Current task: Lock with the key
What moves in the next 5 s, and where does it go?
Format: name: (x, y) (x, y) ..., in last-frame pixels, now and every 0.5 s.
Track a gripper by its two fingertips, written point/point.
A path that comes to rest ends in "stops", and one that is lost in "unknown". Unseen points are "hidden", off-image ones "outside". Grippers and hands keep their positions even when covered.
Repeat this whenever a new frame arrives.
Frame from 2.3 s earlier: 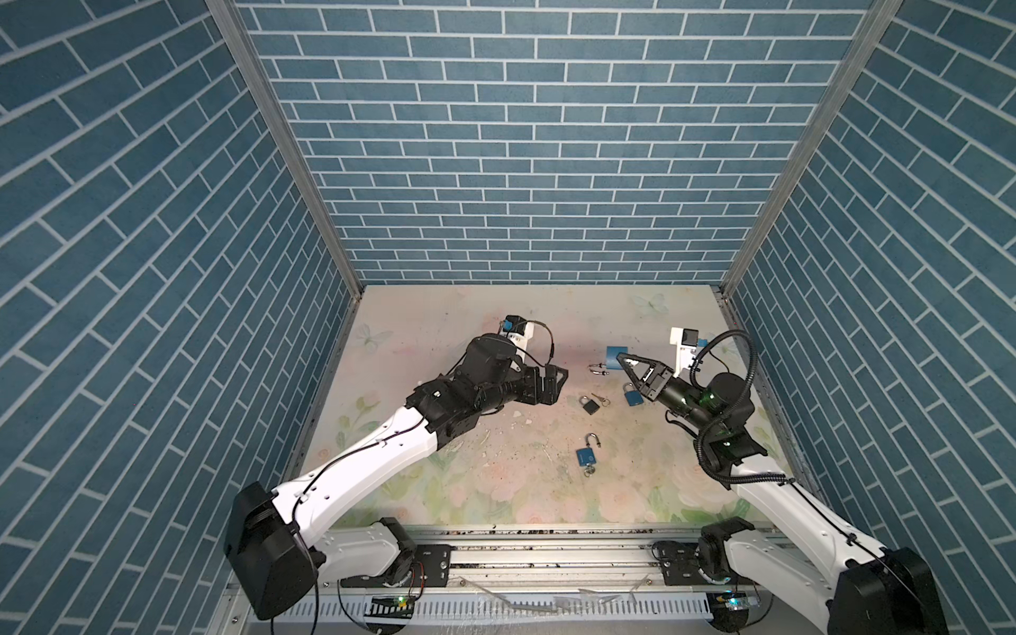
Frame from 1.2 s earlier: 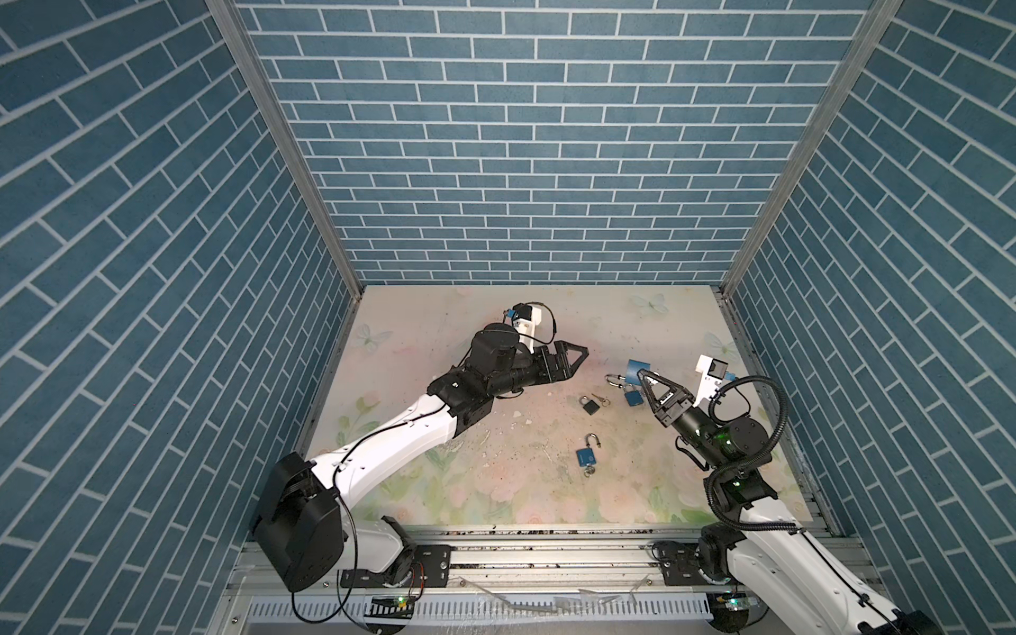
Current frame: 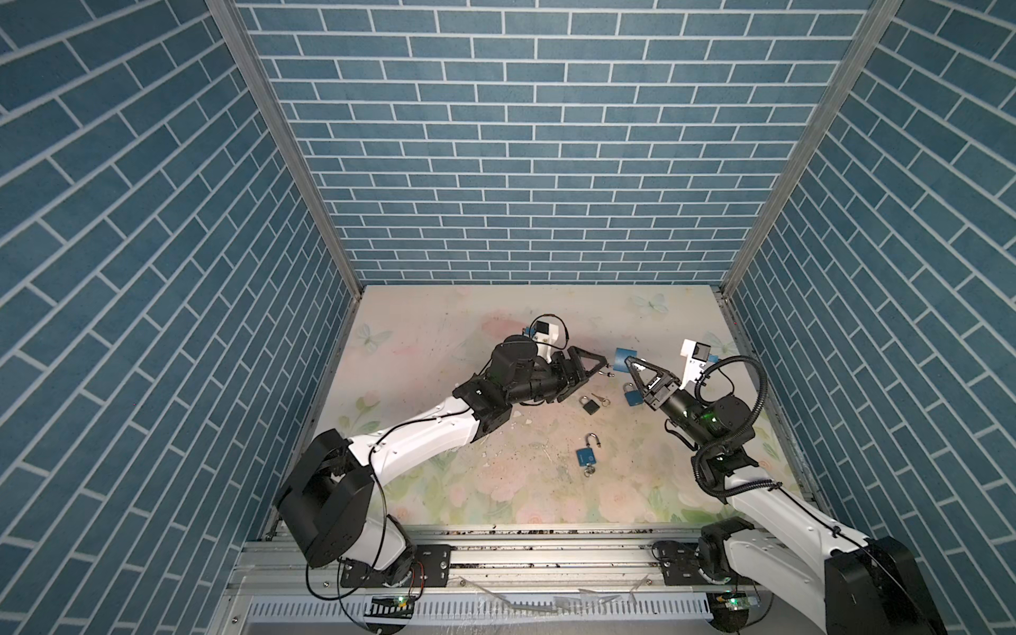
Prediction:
large blue padlock: (619, 362) (616, 357) (613, 357) (609, 358) (606, 359) (606, 358) stops
robot's left gripper: (588, 376)/(605, 361) (591, 376)/(607, 361) (596, 369)/(610, 354) (594, 363)/(607, 349) (594, 355)/(605, 345) (583, 356)/(594, 348) (583, 354)/(592, 349) stops
robot's right gripper: (628, 359)/(629, 359) (625, 355)/(625, 354) (620, 355)/(621, 354) (618, 356)/(619, 356) (615, 358)/(615, 358) (613, 358)/(614, 358) (613, 357)/(614, 357) (612, 355)/(612, 356) stops

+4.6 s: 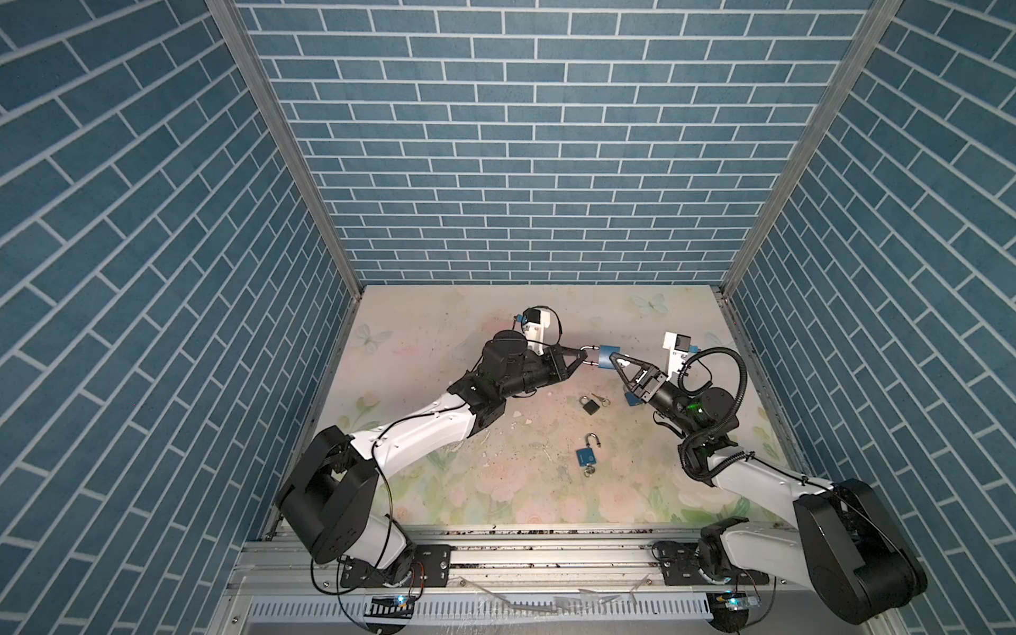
robot's right gripper: (612, 355)/(612, 356) (608, 348)/(608, 348) (605, 342)/(605, 343) (607, 339)/(607, 340) (609, 337)/(610, 338) (610, 337)/(610, 338) (608, 336)/(608, 337) (606, 336)/(606, 337) (601, 335)/(602, 336) (599, 335)/(599, 336) (590, 342)/(590, 343)

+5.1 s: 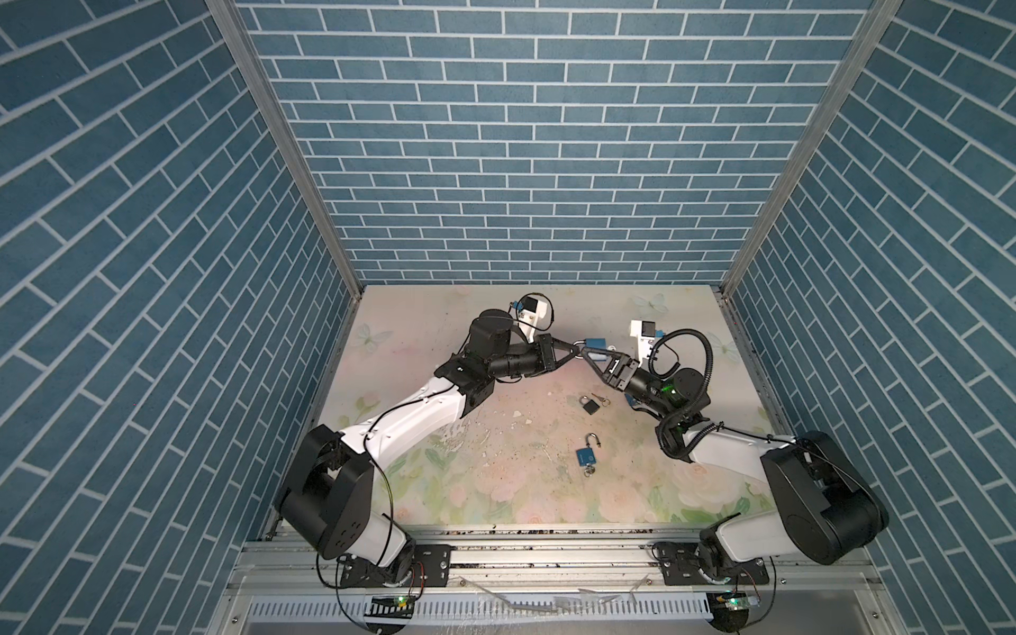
large blue padlock: (591, 346) (589, 352) (575, 351) (575, 354) (575, 353) (577, 350) (578, 349) (574, 351) (560, 359) (538, 383) (524, 402)
silver key: (611, 348) (608, 354) (594, 354) (595, 357) (596, 355) (597, 353) (598, 352) (599, 356) (599, 365) (603, 375) (603, 398)
robot's left gripper: (577, 351)/(578, 350) (574, 353)/(575, 353) (563, 349)/(564, 348) (563, 350)/(564, 350) (563, 350)/(565, 349) (565, 347)/(566, 347) (566, 347)/(567, 346) (565, 348)/(567, 348) (550, 354)/(551, 353) (529, 374)/(531, 374) (517, 392)/(518, 392)
robot's right gripper: (582, 350)/(582, 351) (579, 358)/(578, 358) (593, 368)/(592, 370) (597, 363)/(597, 366) (597, 354)/(596, 356) (596, 351)/(595, 353) (593, 354)/(593, 354) (598, 359)/(598, 359) (605, 366)/(605, 366) (608, 375)/(609, 375) (607, 400)/(607, 400)

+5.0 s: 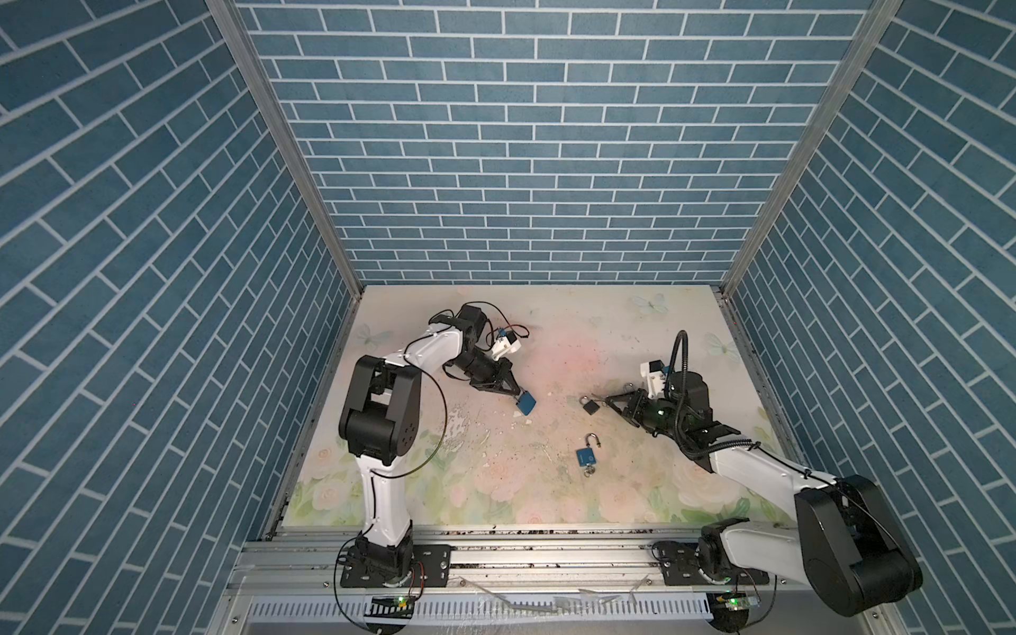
silver key: (603, 398) (597, 395) (585, 392) (575, 391) (559, 389) (541, 394) stops
robot's left gripper: (517, 392)/(518, 392) (518, 398)/(519, 398) (520, 399)/(521, 398) (512, 399)/(520, 398) (501, 385)/(512, 384) (463, 360)/(478, 354) (433, 363)/(459, 351) (436, 369)/(467, 357) (437, 383)/(470, 371) (461, 410)/(496, 401) (460, 421)/(497, 412)
robot's right gripper: (607, 400)/(607, 400) (605, 396)/(606, 396) (591, 389)/(591, 390) (578, 390)/(579, 391) (561, 389)/(562, 389) (543, 393)/(543, 393) (538, 392)/(540, 393) (538, 395)/(545, 398) (554, 393)/(567, 397) (592, 432)/(607, 433) (577, 456)/(596, 453)

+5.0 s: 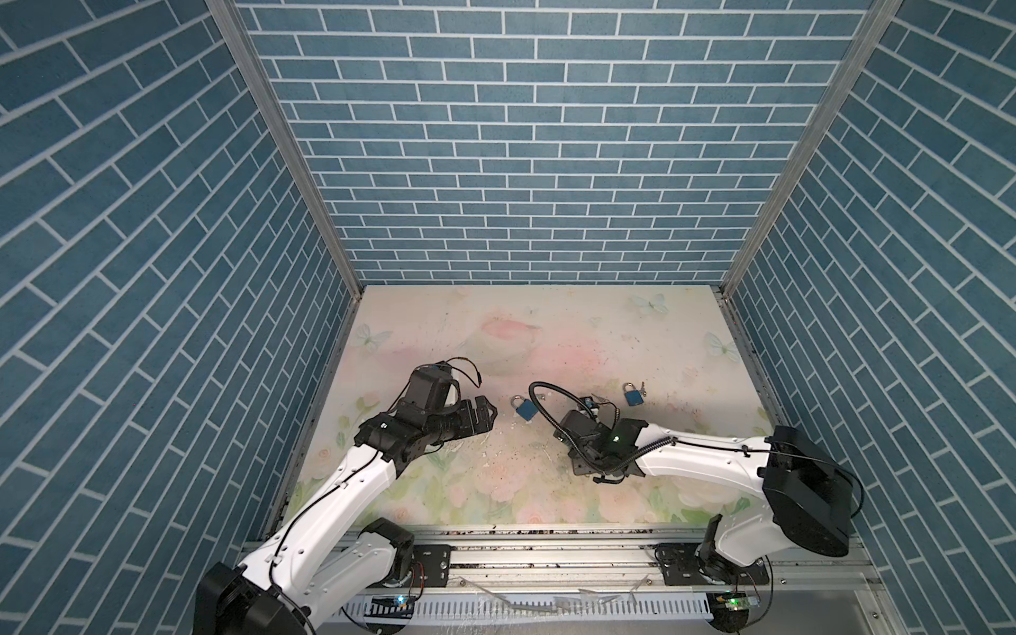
robot's left gripper: (460, 422)/(496, 412) (454, 424)/(491, 413) (453, 425)/(490, 414) (449, 420)/(487, 410) (448, 419)/(486, 410) (487, 396)/(520, 396) (520, 387)/(543, 393) (536, 392)/(554, 401) (543, 394)/(559, 403) (544, 394)/(555, 399) (541, 394)/(551, 399)
robot's right gripper: (577, 456)/(595, 453) (577, 461)/(596, 457) (575, 461)/(594, 457) (576, 458)/(591, 456) (584, 455)/(599, 451) (562, 440)/(575, 434) (554, 437)/(565, 430) (550, 430)/(560, 423) (547, 424)/(556, 417) (546, 418)/(555, 412) (548, 414)/(557, 409)

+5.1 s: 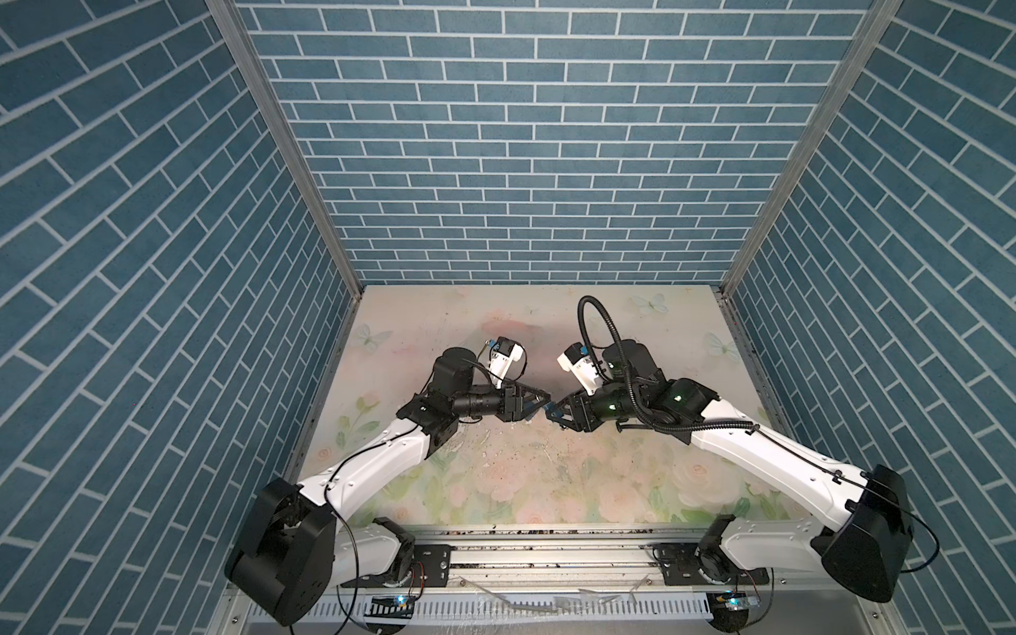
small blue padlock with key: (554, 410) (553, 408) (551, 408) (551, 408) (551, 408) (551, 407) (551, 406) (549, 404) (552, 400) (552, 393) (549, 386)
robot's left gripper: (540, 394)/(550, 399) (540, 394)/(546, 397) (533, 389)/(540, 391) (533, 390)/(541, 392) (536, 390)/(541, 391) (536, 390)/(540, 392) (538, 390)/(539, 391) (538, 387)/(539, 387) (543, 382)/(544, 383) (543, 376)/(544, 376) (533, 360)/(534, 359)

